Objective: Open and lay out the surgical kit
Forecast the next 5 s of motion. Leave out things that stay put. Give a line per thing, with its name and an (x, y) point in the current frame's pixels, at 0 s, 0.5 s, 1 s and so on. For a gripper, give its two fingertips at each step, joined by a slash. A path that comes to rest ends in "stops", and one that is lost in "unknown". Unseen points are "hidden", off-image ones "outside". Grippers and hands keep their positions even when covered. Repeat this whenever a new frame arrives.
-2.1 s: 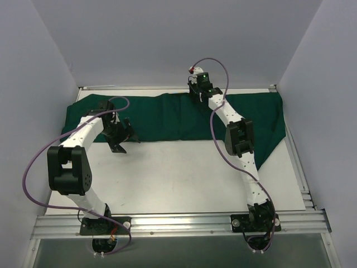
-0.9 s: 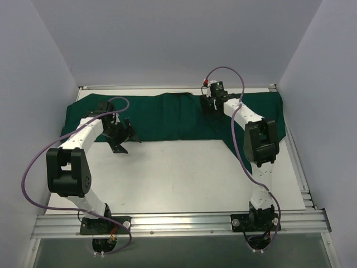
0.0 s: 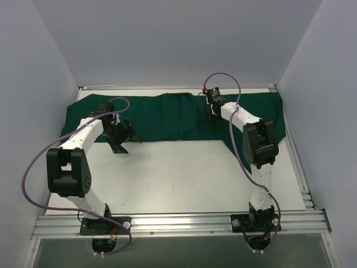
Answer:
left gripper: (128, 154)/(142, 143) (128, 154)/(142, 143) (128, 154)/(142, 143) (128, 154)/(142, 143) (125, 148)/(139, 134) (123, 140)/(135, 123) (119, 132)/(130, 118) (110, 123)/(119, 115) (106, 117)/(112, 113) (106, 117)/(109, 115) (110, 139)/(112, 137)
right gripper: (209, 124)/(218, 125) (207, 129)/(217, 131) (209, 130)/(216, 132) (210, 127)/(214, 128) (219, 143)/(222, 144) (228, 159)/(231, 160) (226, 157)/(230, 159) stops

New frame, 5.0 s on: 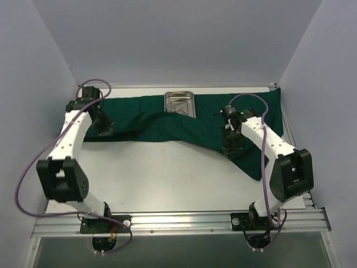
green surgical drape: (184, 124) (179, 138) (180, 146) stops
left gripper: (110, 135)/(113, 132) (103, 180)/(108, 176) (100, 172)/(112, 160) (106, 125)/(110, 124) (104, 124)/(106, 123) (104, 118)/(107, 116) (98, 113)/(101, 110) (88, 117)/(96, 110) (91, 159)/(101, 150) (96, 167)/(102, 161) (87, 169)/(92, 164)
right gripper: (226, 155)/(229, 156) (230, 169)/(236, 170) (229, 162)/(244, 163) (234, 118)/(238, 119) (236, 113)/(239, 114) (242, 111)/(245, 113) (244, 108)/(248, 110) (227, 115)/(236, 118) (189, 140)/(198, 140) (193, 145)/(202, 145) (196, 149)/(202, 150)

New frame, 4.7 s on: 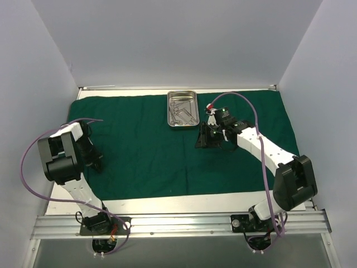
left gripper: (99, 171)/(103, 166) (78, 167)/(83, 162) (81, 158)/(86, 145) (76, 160)/(80, 149) (70, 161)/(74, 153) (75, 163)/(79, 157) (87, 162)/(91, 158) (98, 140)/(101, 138) (110, 119)/(113, 118) (101, 108)/(108, 103) (94, 102)/(105, 97)
right gripper: (195, 147)/(203, 147) (196, 151)/(202, 152) (197, 150)/(203, 151) (197, 150)/(203, 151) (196, 150)/(203, 150) (196, 149)/(202, 150) (198, 148)/(204, 149) (217, 141)/(222, 143) (228, 134)/(232, 135) (215, 129)/(219, 130) (209, 130)/(212, 131)

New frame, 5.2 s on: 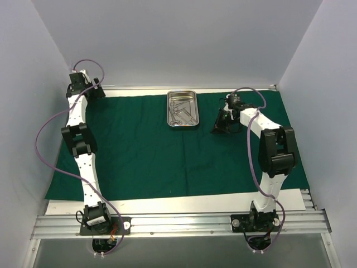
left gripper: (94, 100)/(105, 97) (95, 99)/(106, 97) (91, 100)/(101, 98) (86, 99)/(95, 95) (90, 100)/(98, 93) (94, 103)/(100, 96) (96, 105)/(101, 100) (92, 99)/(98, 92) (101, 89)/(108, 84) (119, 117)/(124, 116) (116, 127)/(120, 125)
right gripper: (210, 132)/(214, 133) (209, 137)/(213, 138) (211, 135)/(215, 136) (210, 133)/(214, 134) (209, 132)/(213, 133) (209, 133)/(213, 134) (209, 133)/(213, 134) (209, 132)/(213, 133) (209, 130)/(213, 131) (223, 131)/(227, 132) (223, 146)/(227, 147)

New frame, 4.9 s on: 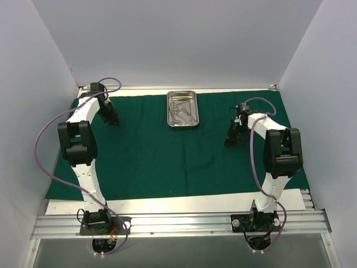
steel tray of surgical instruments: (183, 109) (183, 109) (181, 109) (181, 109) (181, 109) (181, 109) (183, 108) (182, 109) (164, 112) (126, 121) (117, 127)
left gripper: (116, 126)/(119, 124) (117, 129)/(120, 127) (110, 132)/(113, 130) (108, 130)/(114, 127) (137, 112)/(147, 107) (157, 114)/(164, 110) (167, 114)/(170, 111) (166, 114)/(169, 112) (147, 117)/(151, 116) (109, 128)/(113, 126) (100, 133)/(103, 132)
right gripper: (224, 145)/(228, 146) (221, 149)/(224, 150) (220, 150)/(223, 151) (218, 140)/(224, 144) (201, 118)/(210, 121) (196, 112)/(203, 114) (194, 114)/(199, 114) (193, 116)/(197, 116) (177, 119)/(181, 119) (139, 130)/(143, 129) (129, 135)/(133, 134)

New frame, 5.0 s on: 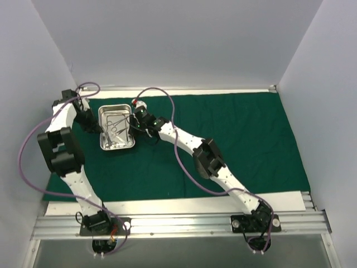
steel tray of surgical instruments: (117, 127) (116, 127) (115, 127) (112, 137) (115, 135) (144, 125) (199, 115) (226, 132) (236, 137) (241, 138) (241, 138)
left gripper: (100, 133)/(103, 132) (99, 133)/(102, 131) (99, 133)/(102, 131) (87, 128)/(93, 123) (86, 127)/(93, 121) (83, 121)/(92, 114) (103, 121)/(112, 115) (126, 125)/(136, 119) (129, 126)/(138, 119) (129, 126)/(139, 119) (128, 125)/(141, 119)
right gripper: (129, 135)/(133, 134) (128, 134)/(132, 134) (127, 133)/(131, 133) (126, 138)/(129, 137) (128, 136)/(132, 135) (158, 126)/(162, 125) (213, 118)/(217, 117) (240, 133)/(244, 132) (250, 139)/(254, 138) (252, 137)/(260, 138) (244, 131)/(255, 135)

